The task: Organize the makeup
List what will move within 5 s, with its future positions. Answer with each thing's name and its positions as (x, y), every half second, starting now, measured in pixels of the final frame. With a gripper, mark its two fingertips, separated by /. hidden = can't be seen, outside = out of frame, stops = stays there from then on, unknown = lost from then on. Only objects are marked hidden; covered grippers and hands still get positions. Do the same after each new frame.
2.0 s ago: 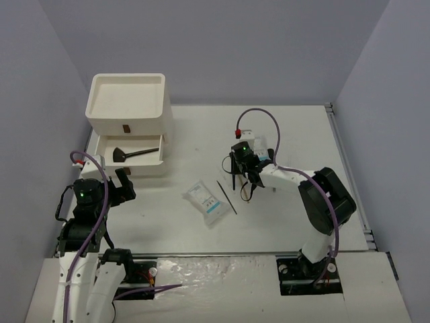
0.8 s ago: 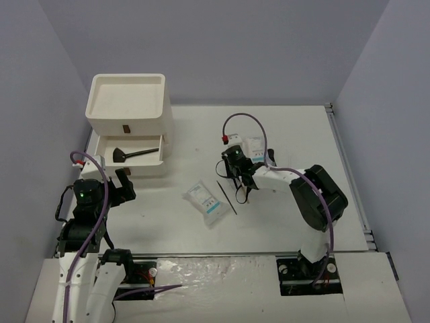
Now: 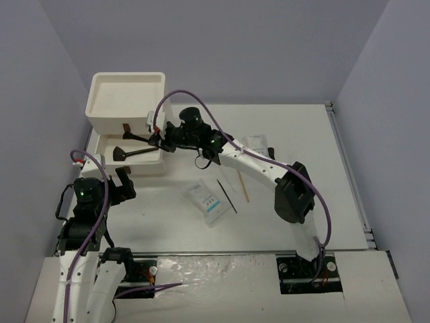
black makeup brush: (140, 139) (137, 155) hidden hidden hidden hidden hidden hidden hidden hidden hidden
thin black liner brush: (227, 197) (227, 197) (227, 197) (227, 197) (227, 197) (203, 167) (177, 135) (154, 138) (144, 154) (143, 158) (143, 160)
robot's right gripper: (149, 144)/(150, 141) (128, 147)/(129, 142) (151, 153)/(156, 139) (213, 183)/(221, 177) (224, 198)/(229, 195) (228, 195)/(229, 194) (189, 142)/(190, 141) (142, 147)/(142, 145) (128, 148)/(130, 140) (159, 146)/(167, 132) (274, 144)/(286, 144)

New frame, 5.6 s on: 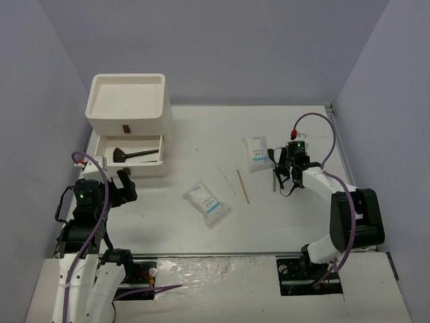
black powder brush: (275, 166) (275, 167) (275, 166) (275, 155) (211, 126) (139, 140) (124, 147) (126, 157) hidden hidden hidden
robot's left gripper: (106, 190)/(132, 184) (106, 190)/(133, 184) (106, 190)/(133, 184) (106, 190)/(132, 184) (103, 192)/(130, 185) (101, 193)/(127, 185) (101, 193)/(128, 185) (105, 192)/(131, 184) (111, 182)/(132, 179) (117, 171)/(129, 170) (122, 168)/(133, 168)
robot's right gripper: (282, 169)/(290, 171) (275, 174)/(284, 175) (275, 172)/(280, 173) (273, 160)/(276, 160) (197, 132)/(199, 129) (147, 145)/(148, 142) (130, 142)/(132, 136) (141, 155)/(148, 135) (213, 138)/(235, 119) (224, 150)/(246, 131) (224, 151)/(246, 134)

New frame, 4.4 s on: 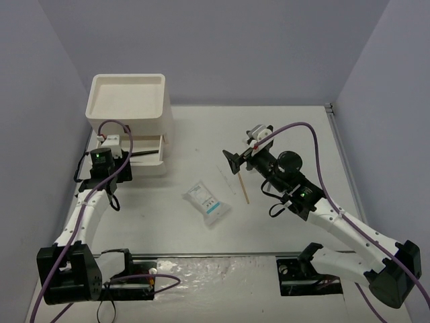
black fan brush: (133, 154) (138, 151) (138, 151) (138, 151) (138, 147) (139, 137) hidden hidden hidden hidden hidden
cream drawer with brown tab: (130, 155) (133, 151) (133, 151) (133, 151) (134, 148) (135, 140) (137, 135) stops
robot's left gripper: (113, 172)/(127, 171) (121, 168)/(132, 168) (123, 167)/(135, 166) (129, 169)/(134, 169) (130, 165)/(132, 165) (132, 154)/(133, 154) (134, 143)/(136, 142) (129, 140)/(140, 139) (117, 128)/(134, 127) (120, 126)/(133, 125) (127, 127)/(129, 127)
robot's right gripper: (224, 150)/(246, 131) (223, 151)/(246, 133) (224, 151)/(246, 134) (224, 151)/(246, 134) (223, 152)/(246, 135) (223, 153)/(245, 135) (222, 154)/(244, 136) (222, 155)/(244, 137) (221, 157)/(243, 139) stops

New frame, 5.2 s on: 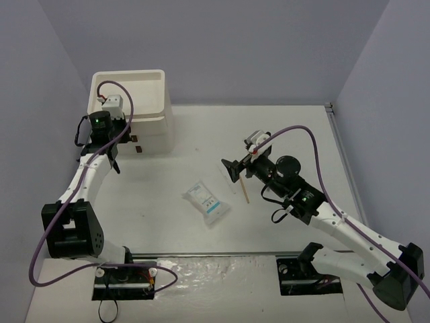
white makeup pencil: (226, 180) (226, 180) (226, 180) (226, 180) (226, 180) (219, 173) (209, 166) (194, 163) (189, 160) (169, 147) (138, 131)
cream drawer with brown tab: (130, 115) (128, 131) (128, 137) stops
robot's left gripper: (127, 130)/(128, 130) (126, 148)/(127, 148) (119, 158)/(133, 157) (114, 160)/(139, 156) (133, 181)/(157, 180) (132, 180)/(155, 179) (153, 166)/(172, 163) (177, 150)/(194, 148) (189, 147)/(191, 147) (176, 139)/(178, 138) (124, 116)/(125, 114)
robot's right gripper: (222, 159)/(244, 141) (225, 161)/(247, 145) (227, 169)/(249, 156) (226, 182)/(239, 175) (226, 189)/(233, 186) (227, 183)/(228, 183) (211, 173)/(213, 172) (195, 169)/(196, 168) (192, 167)/(194, 166) (199, 168)/(217, 158) (235, 167)/(258, 162)

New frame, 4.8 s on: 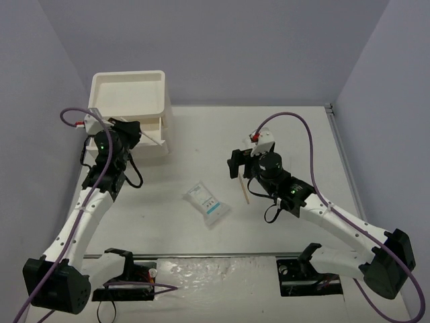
white makeup pencil: (143, 133) (132, 130) (131, 138) stops
tan makeup pencil: (243, 186) (243, 186) (243, 186) (240, 184) (221, 172) (211, 167) (209, 164) (182, 144) (133, 131) (117, 139) (117, 141)
robot's left gripper: (136, 123)/(138, 121) (121, 121)/(124, 113) (110, 126)/(124, 107) (119, 146)/(142, 137) (172, 167)/(193, 165) (196, 157)/(216, 155) (208, 152)/(209, 152) (179, 133)/(181, 132) (115, 115)/(117, 112) (106, 133)/(120, 114) (104, 152)/(129, 141)
robot's right gripper: (228, 161)/(250, 154) (240, 171)/(263, 166) (237, 186)/(257, 181) (242, 190)/(246, 189) (231, 180)/(232, 180) (212, 170)/(213, 169) (210, 170)/(212, 168) (226, 164)/(247, 158) (252, 164)/(274, 163) (259, 170)/(279, 172) (264, 182)/(275, 185)

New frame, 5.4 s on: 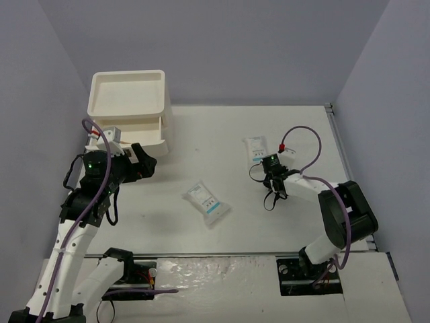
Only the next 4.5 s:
gray makeup pencil: (271, 178) (247, 161) (222, 161) (218, 158) (174, 137) (135, 122) (133, 121) (133, 125) (134, 135) hidden
thin white makeup stick: (290, 167) (290, 167) (290, 167) (290, 167) hidden hidden hidden hidden (290, 167) (282, 157)
robot's left gripper: (131, 165)/(155, 160) (178, 160)/(200, 159) (205, 149)/(227, 149) (218, 145)/(220, 145) (199, 134)/(202, 134) (121, 113)/(123, 111) (110, 133)/(123, 114) (107, 144)/(132, 135) (129, 175)/(153, 171) (140, 172)/(162, 168)
robot's right gripper: (272, 182)/(273, 183) (247, 167)/(249, 167) (220, 166)/(222, 165) (219, 164)/(221, 163) (221, 163)/(244, 154) (256, 158)/(281, 158) (267, 160)/(292, 164) (283, 173)/(304, 181) (287, 171)/(296, 174) (289, 170)/(291, 171)

